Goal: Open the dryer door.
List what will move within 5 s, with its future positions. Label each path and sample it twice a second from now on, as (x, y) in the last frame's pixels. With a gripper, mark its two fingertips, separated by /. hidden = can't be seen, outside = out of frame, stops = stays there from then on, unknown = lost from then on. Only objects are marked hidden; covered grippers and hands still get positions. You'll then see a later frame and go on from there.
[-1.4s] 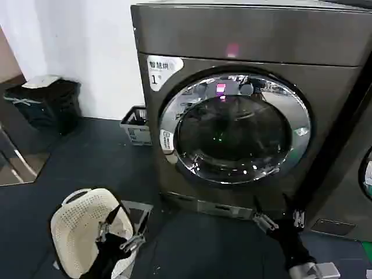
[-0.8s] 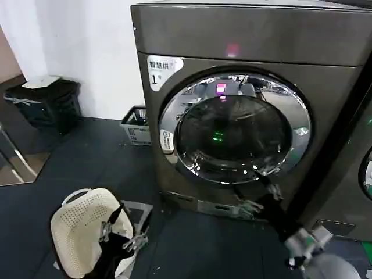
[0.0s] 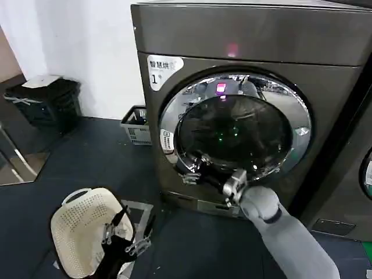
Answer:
round glass dryer door: (235, 129) (235, 129) (235, 129) (234, 134) (233, 143) (237, 154) (239, 161) (240, 162) (251, 172) (275, 187) (307, 198)
left gripper: (127, 206)/(155, 216) (128, 207)/(155, 217) (129, 208)/(156, 218) (118, 200)/(146, 205) (91, 177)/(115, 183) (91, 160)/(111, 164) (107, 146)/(123, 151) (157, 156)/(169, 171) (193, 169)/(204, 191) (224, 188)/(235, 214) (262, 203)/(271, 233)
right gripper: (173, 169)/(186, 152) (167, 162)/(181, 146) (160, 155)/(177, 140) (161, 169)/(176, 151) (174, 201)/(177, 173) (189, 232)/(187, 200) (206, 249)/(201, 214) (263, 224)/(266, 191) outside outside outside

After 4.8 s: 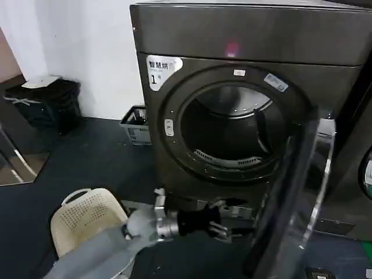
round glass dryer door: (295, 196) (324, 200) (348, 200) (362, 196) (364, 194) stops
left gripper: (247, 202)/(256, 231) (284, 205)/(295, 236) (314, 202)/(329, 234) (330, 191)/(349, 221) (322, 181)/(344, 211) (306, 172)/(329, 202) (255, 172)/(277, 201) (201, 183)/(216, 211) (149, 205)/(156, 233) (102, 209)/(105, 236) (80, 208)/(81, 235)

